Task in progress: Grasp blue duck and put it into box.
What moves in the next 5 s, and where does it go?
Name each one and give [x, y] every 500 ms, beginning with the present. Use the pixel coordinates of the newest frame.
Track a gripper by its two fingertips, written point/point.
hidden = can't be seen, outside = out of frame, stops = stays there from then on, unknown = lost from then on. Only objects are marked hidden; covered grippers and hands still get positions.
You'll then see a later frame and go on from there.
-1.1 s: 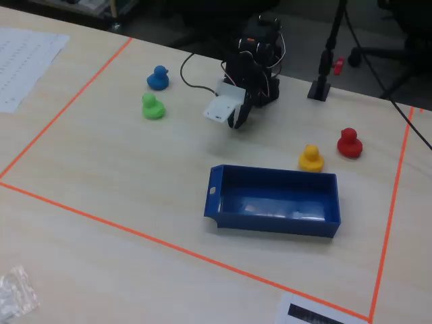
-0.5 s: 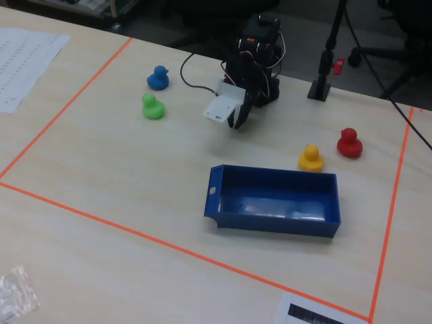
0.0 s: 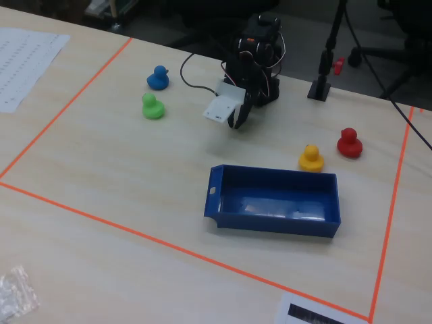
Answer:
gripper: [233, 128]/[234, 128] [233, 128]/[234, 128] [233, 128]/[234, 128] [233, 128]/[233, 128] [193, 100]/[200, 107] [112, 22]/[102, 34] [119, 50]/[109, 63] [142, 59]/[134, 75] [157, 71]/[152, 87] [159, 75]/[156, 84] [138, 74]/[136, 75]

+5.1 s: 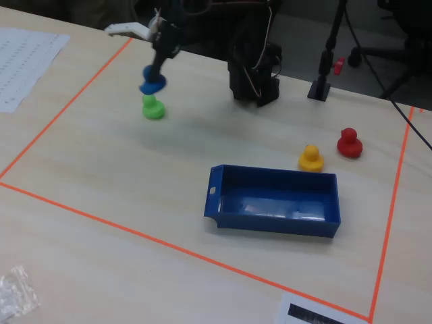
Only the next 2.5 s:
blue rubber duck: [153, 80] [211, 122] [270, 164] [303, 188] [320, 200] [320, 200]
gripper: [150, 79]/[149, 81] [296, 135]/[300, 136] [293, 168]/[297, 169] [265, 167]/[285, 178] [229, 125]/[229, 125] [236, 130]/[236, 130]

